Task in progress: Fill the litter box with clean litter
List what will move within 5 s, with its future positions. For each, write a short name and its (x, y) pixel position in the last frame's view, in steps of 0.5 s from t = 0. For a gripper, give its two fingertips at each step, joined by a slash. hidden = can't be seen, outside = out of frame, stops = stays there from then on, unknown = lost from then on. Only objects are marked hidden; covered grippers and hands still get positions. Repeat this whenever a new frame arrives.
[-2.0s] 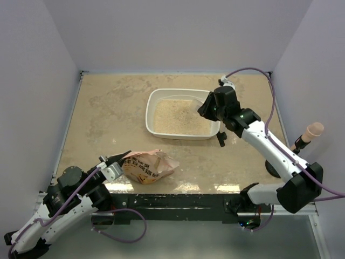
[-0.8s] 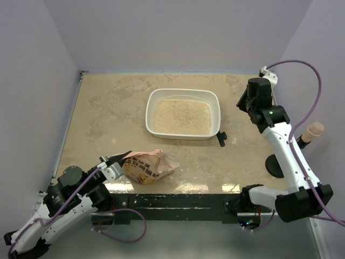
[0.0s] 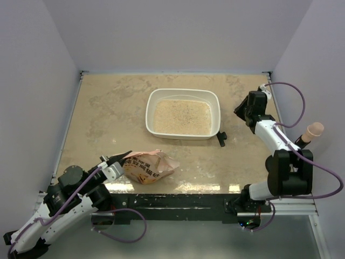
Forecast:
pink cat litter bag: (149, 166) (150, 166) (152, 164) (179, 154) (186, 151) (179, 151) (179, 149) (178, 148) (179, 150) (178, 148) (177, 140)
robot's left gripper: (132, 151)/(132, 151) (134, 150)/(134, 150) (152, 144)/(152, 145) (182, 137)/(182, 137) (171, 135)/(171, 136) (170, 139)/(170, 142) (155, 136)/(160, 150) (155, 132)/(162, 143) (161, 139)/(163, 144) (163, 143)/(163, 143) (163, 130)/(163, 130)
robot's right gripper: (237, 110)/(240, 112) (233, 117)/(241, 122) (229, 114)/(239, 118) (229, 127)/(239, 130) (223, 134)/(232, 135) (215, 140)/(223, 139) (214, 139)/(222, 136) (213, 139)/(221, 136) (213, 140)/(220, 137) (213, 139)/(220, 137) (211, 143)/(218, 140)

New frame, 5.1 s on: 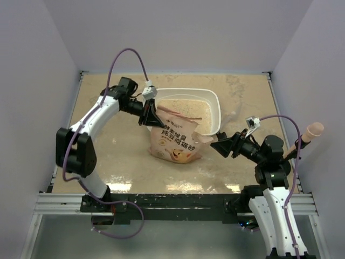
pink cat litter bag: (177, 137) (176, 142) (176, 142) (175, 142) (175, 143) (177, 143) (177, 146) (177, 148) stops
robot's left gripper: (165, 126)/(165, 126) (165, 133)/(165, 133) (165, 134)/(165, 134) (164, 134)/(164, 134) (164, 134)/(164, 134) (163, 135)/(163, 135) (161, 136)/(161, 136) (159, 139)/(159, 139) stops
robot's right gripper: (211, 143)/(218, 141) (211, 144)/(218, 141) (206, 150)/(210, 145) (205, 153)/(207, 146) (199, 150)/(200, 148) (209, 140)/(209, 140) (220, 147)/(220, 147) (212, 148)/(219, 147) (204, 156)/(209, 150) (201, 156)/(204, 151) (200, 156)/(202, 154)

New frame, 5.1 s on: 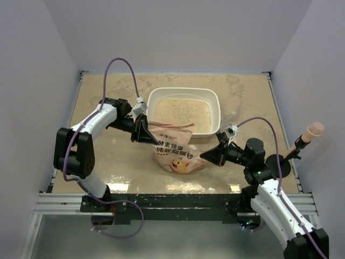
pink cat litter bag: (175, 148) (172, 150) (167, 151) (163, 147) (161, 141) (153, 136) (159, 145) stops
robot's left gripper: (158, 142)/(158, 142) (154, 146)/(154, 147) (147, 143)/(147, 143) (142, 141)/(142, 141) (141, 131)/(141, 131) (135, 124)/(135, 124) (150, 140)/(150, 140) (154, 135)/(149, 151) (149, 126)/(146, 141) (142, 125)/(141, 148) (135, 101)/(136, 126)
robot's right gripper: (201, 155)/(201, 155) (199, 159)/(199, 159) (200, 158)/(200, 158) (200, 158)/(200, 157) (200, 158)/(200, 158) (199, 158)/(199, 158) (199, 159)/(200, 159) (201, 163)/(202, 162) stops

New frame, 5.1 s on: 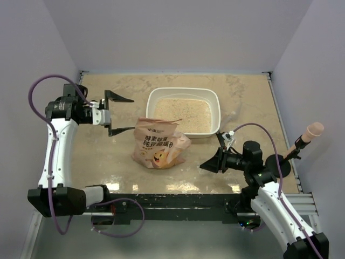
robot's left gripper: (134, 101)/(135, 126) (151, 120)/(146, 145) (166, 145)/(153, 170) (159, 95)/(168, 118) (140, 101)/(157, 115) (134, 127)/(148, 138) (147, 137)/(148, 138) stops
robot's right gripper: (200, 166)/(203, 165) (197, 151)/(200, 151) (197, 149)/(200, 148) (197, 151)/(200, 149) (199, 153)/(203, 151) (201, 153)/(205, 150) (199, 150)/(203, 147) (192, 148)/(195, 146) (183, 148)/(186, 145) (181, 147)/(184, 144) (193, 145)/(193, 145)

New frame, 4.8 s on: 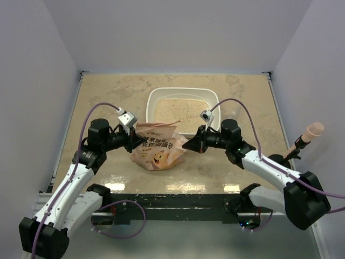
pink cat litter bag: (158, 146) (161, 147) (162, 147) (160, 146) (160, 146) (160, 146) (161, 146) (161, 147) (161, 148) (163, 150) (168, 159)
robot's left gripper: (146, 138)/(146, 138) (149, 141)/(149, 141) (140, 138)/(140, 138) (141, 139)/(141, 139) (142, 140)/(143, 140) (143, 140)/(143, 140) (144, 140)/(144, 140) (144, 141)/(144, 141) (144, 141)/(144, 141) (145, 143)/(145, 143) (150, 158)/(150, 158)
robot's right gripper: (183, 145)/(183, 145) (199, 154)/(199, 154) (201, 162)/(201, 162) (201, 147)/(203, 145) (185, 153)/(187, 149) (191, 146)/(197, 141) (186, 151)/(189, 146) (183, 154)/(185, 149) (182, 152)/(183, 149) (186, 154)/(186, 154) (198, 163)/(198, 163)

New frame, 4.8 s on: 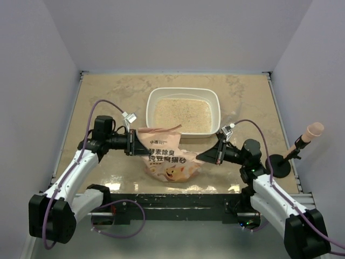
pink cat litter bag: (167, 155) (168, 163) (169, 165) (169, 165) (168, 165) (168, 165) (168, 163) (169, 163) (174, 164) (178, 166) (181, 168)
robot's left gripper: (150, 153)/(150, 153) (150, 164)/(150, 164) (149, 167)/(150, 167) (149, 168)/(149, 168) (149, 167)/(149, 167) (149, 167)/(149, 167) (149, 166)/(149, 166) (148, 155)/(150, 154) (146, 142)/(148, 146) (169, 167)/(172, 181) (172, 150)/(178, 172)
robot's right gripper: (197, 156)/(197, 156) (199, 166)/(199, 166) (200, 154)/(202, 156) (187, 146)/(191, 140) (176, 167)/(180, 160) (175, 171)/(179, 164) (175, 174)/(179, 168) (180, 171)/(180, 171) (184, 173)/(184, 173) (187, 176)/(187, 176) (188, 177)/(188, 177)

